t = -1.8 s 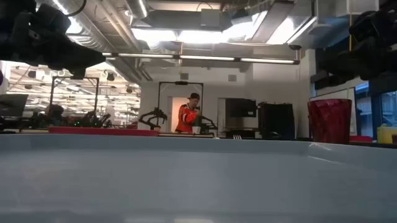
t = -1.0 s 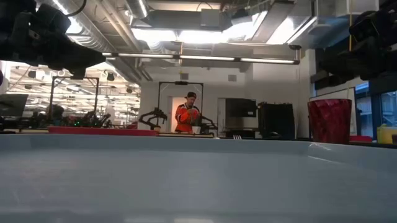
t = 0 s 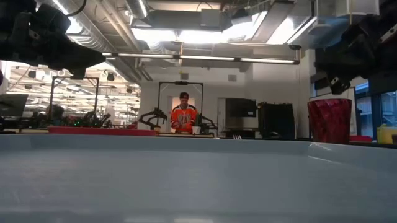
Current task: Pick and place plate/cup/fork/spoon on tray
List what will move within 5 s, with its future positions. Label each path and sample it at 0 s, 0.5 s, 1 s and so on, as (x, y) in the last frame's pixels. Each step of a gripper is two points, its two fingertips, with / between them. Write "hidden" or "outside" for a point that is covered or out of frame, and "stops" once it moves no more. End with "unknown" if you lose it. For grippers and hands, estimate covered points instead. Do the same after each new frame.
robot's left gripper: (104, 58)/(101, 56) (104, 58)/(101, 56) (105, 28)/(102, 24) (99, 20)/(100, 17) outside outside outside outside stops
robot's right gripper: (312, 62)/(310, 65) outside (307, 24)/(306, 27) (314, 62)/(315, 64) outside outside outside (308, 48)/(308, 49) (305, 64)/(307, 65) (305, 82)/(307, 83) (312, 93)/(314, 93)

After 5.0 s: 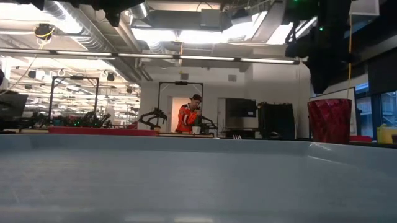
red translucent cup: (330, 122) (330, 122) (330, 122) (330, 122) (330, 122) (315, 109) (290, 88) (269, 72) (283, 92) (293, 104) (294, 108)
robot's right gripper: (312, 93)/(314, 93) (311, 94)/(313, 94) (306, 95)/(313, 95) (305, 107)/(312, 107) (305, 111)/(311, 110) (307, 110)/(307, 110) (273, 63)/(274, 64) (258, 49)/(258, 50) (270, 60)/(271, 61) (278, 73)/(279, 74) (279, 80)/(281, 82)

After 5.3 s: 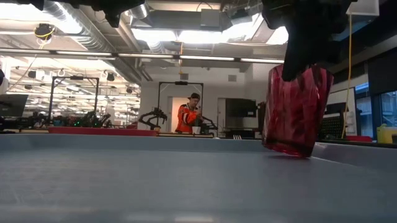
red translucent cup: (297, 110) (294, 109) (291, 109) (290, 109) (289, 110) (286, 113) stops
robot's right gripper: (278, 79)/(279, 81) (274, 77)/(276, 80) (270, 73)/(274, 79) (269, 73)/(273, 79) (265, 71)/(269, 77) (256, 56)/(260, 63) (234, 24)/(238, 28) (251, 23)/(254, 22) (268, 35)/(268, 37) (301, 61)/(301, 65) (325, 69)/(318, 76)

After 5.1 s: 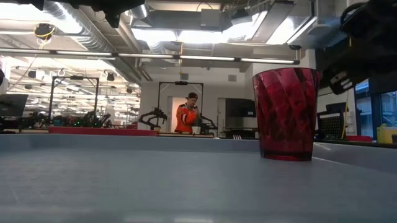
robot's left gripper: outside outside outside outside outside outside outside (147, 5)/(145, 1) (147, 30)/(147, 26) (144, 48)/(145, 46) (139, 88)/(141, 88)
robot's right gripper: (339, 56)/(328, 64) (379, 42)/(360, 50) (364, 52)/(350, 58) (358, 55)/(345, 61) (347, 53)/(336, 58) (336, 57)/(327, 62) stops

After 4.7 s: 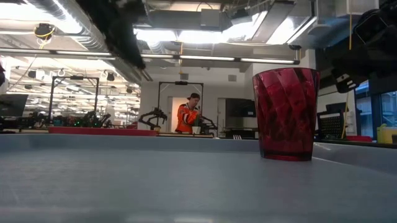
red plate: (104, 133) (104, 133) (104, 133) (104, 132) (104, 131) (107, 131) (122, 133) (138, 101) (126, 85) (117, 60) (107, 67)
robot's left gripper: (143, 67)/(144, 66) (139, 101)/(140, 101) (147, 120)/(149, 120) (146, 123)/(148, 123) (143, 128)/(145, 128) (140, 138)/(143, 139) (144, 136)/(144, 136) (154, 81)/(154, 81) (136, 53)/(136, 53) outside outside

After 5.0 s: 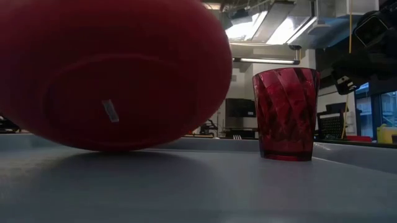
red plate: (107, 67) (103, 85) (105, 84) (105, 109) (104, 134) (104, 144) (104, 144) (104, 144) (102, 144) (90, 147) (78, 149)
robot's left gripper: outside (76, 53)/(72, 47) (95, 52)/(91, 47) (100, 53)/(97, 48) (103, 59)/(95, 42) (115, 54)/(108, 31) (121, 93)/(118, 84) (125, 106)/(123, 102) (114, 130)/(111, 128) (83, 146)/(78, 142) (22, 132)/(2, 115)

